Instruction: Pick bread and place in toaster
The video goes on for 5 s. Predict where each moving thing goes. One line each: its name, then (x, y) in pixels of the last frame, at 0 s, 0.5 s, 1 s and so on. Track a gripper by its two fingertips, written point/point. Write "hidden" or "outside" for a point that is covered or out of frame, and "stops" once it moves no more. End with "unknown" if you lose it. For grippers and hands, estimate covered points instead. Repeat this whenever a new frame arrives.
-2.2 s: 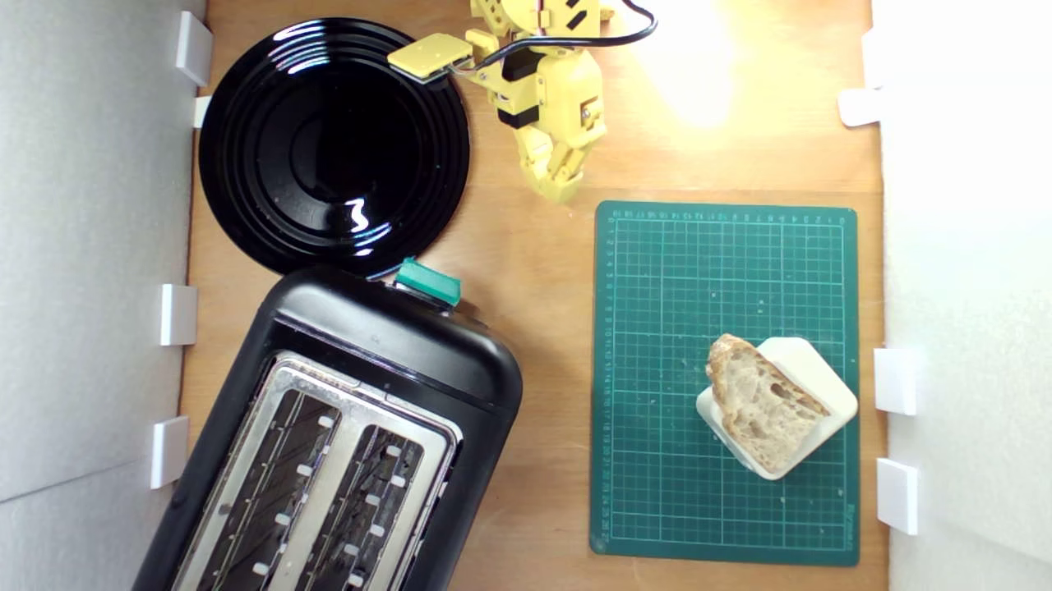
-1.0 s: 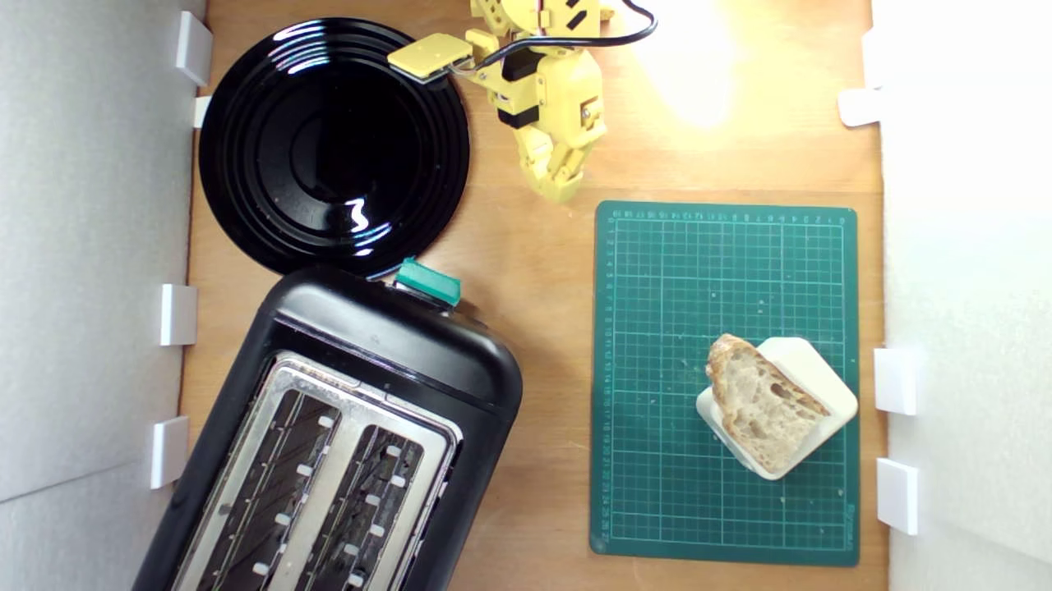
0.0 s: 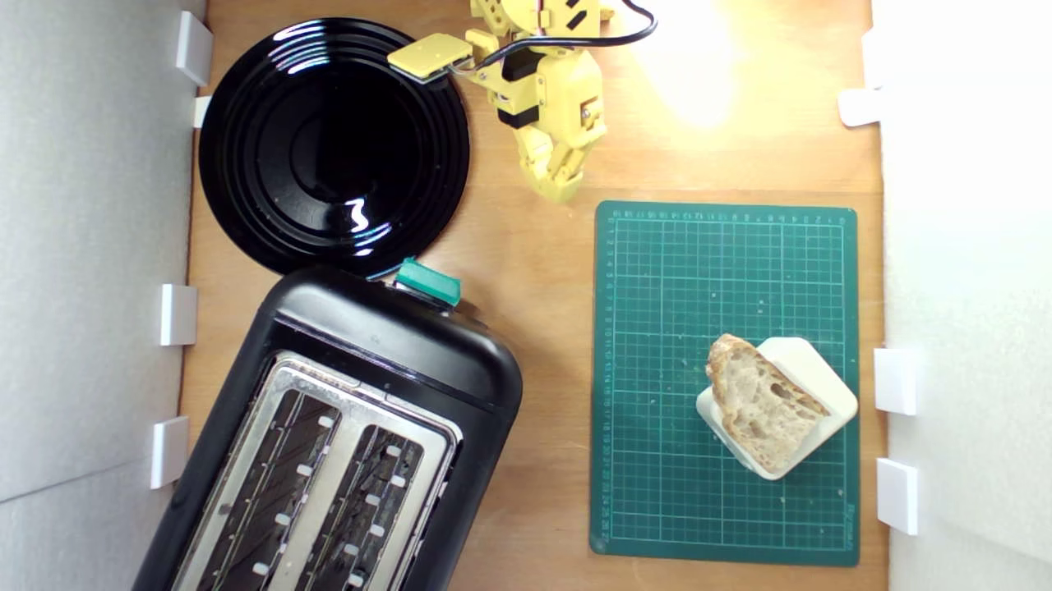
yellow robot gripper: (549, 194)/(562, 200) (548, 186)/(562, 192) (550, 212)/(564, 220) (560, 266)/(575, 275) (597, 289)/(613, 297) (640, 286)/(659, 294) (651, 289)/(680, 299) (653, 295)/(693, 307) (654, 302)/(702, 319) (664, 318)/(719, 339) (681, 333)/(739, 352)

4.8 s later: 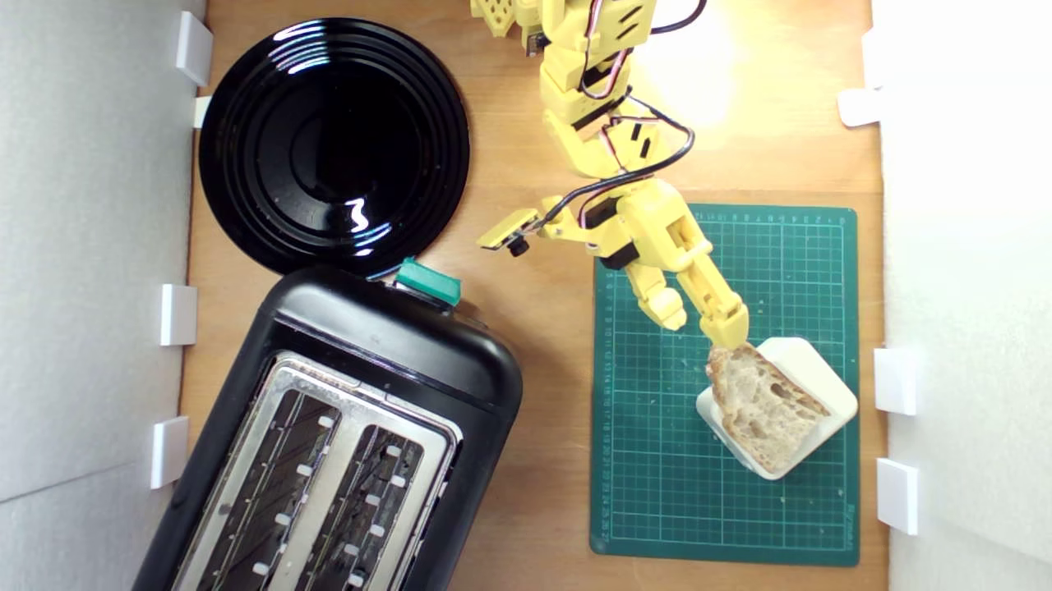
slice of bread: (763, 405) (763, 405) (763, 405) (763, 407) (765, 410) (768, 413) (769, 414) (779, 456) (725, 414) (604, 368) (448, 332)
yellow robot gripper: (676, 327)/(731, 346) (690, 343)/(750, 361) (707, 356)/(766, 373) (711, 366)/(777, 386) (714, 371)/(775, 390) (721, 372)/(768, 388) (723, 373)/(766, 387) (723, 396)/(786, 419) (667, 340)/(743, 353) (562, 288)/(651, 304) (421, 252)/(516, 277)

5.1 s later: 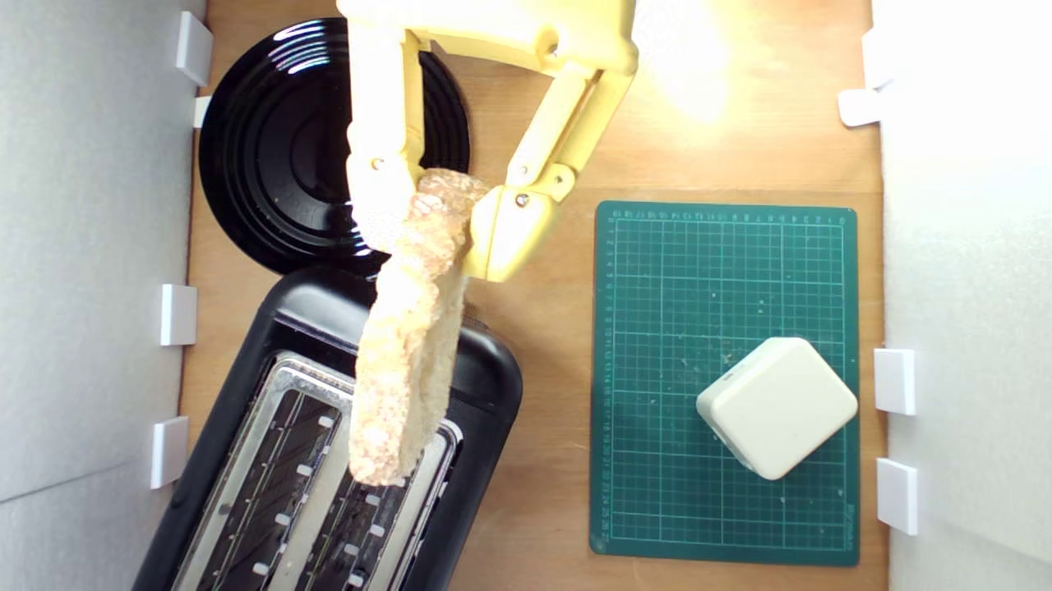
slice of bread: (413, 327) (282, 342) (233, 384) (232, 399) (261, 399) (254, 414) (264, 422) (270, 446) (276, 469) (283, 472) (295, 477)
yellow robot gripper: (388, 246)/(483, 274) (265, 272)/(346, 312) (222, 315)/(294, 360) (222, 332)/(288, 382) (252, 343)/(311, 389) (243, 353)/(302, 403) (251, 368)/(309, 415) (258, 396)/(314, 440) (263, 422)/(321, 466) (266, 432)/(340, 483) (269, 435)/(354, 483)

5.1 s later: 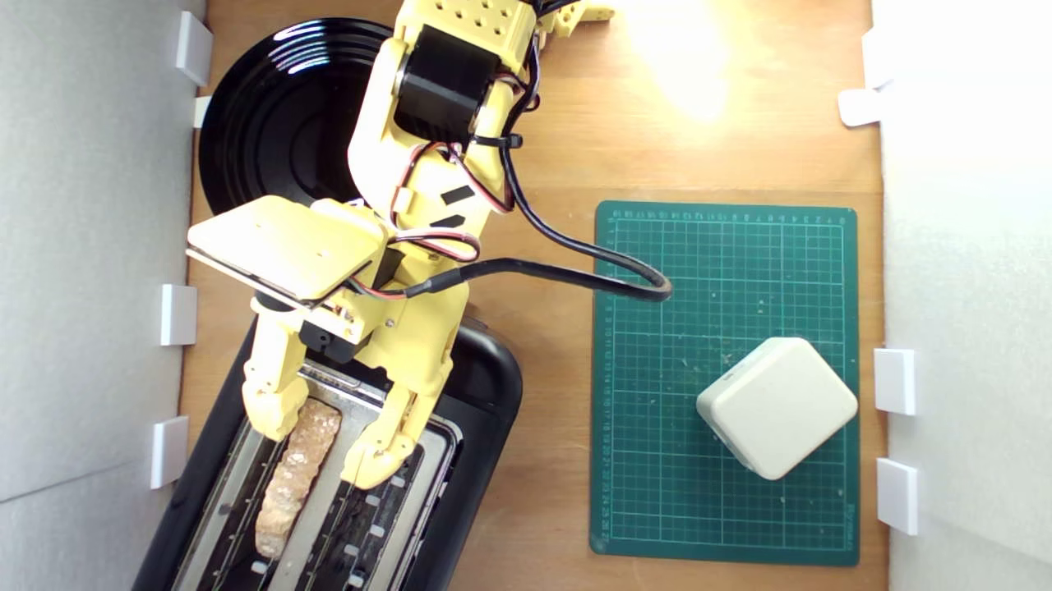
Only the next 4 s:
yellow robot gripper: (270, 435)/(357, 483) (306, 388)/(380, 438) (342, 341)/(403, 394) (538, 261)/(585, 283) (564, 225)/(610, 240) (546, 213)/(587, 232) (545, 206)/(577, 223) (547, 199)/(571, 212) (550, 192)/(565, 201)

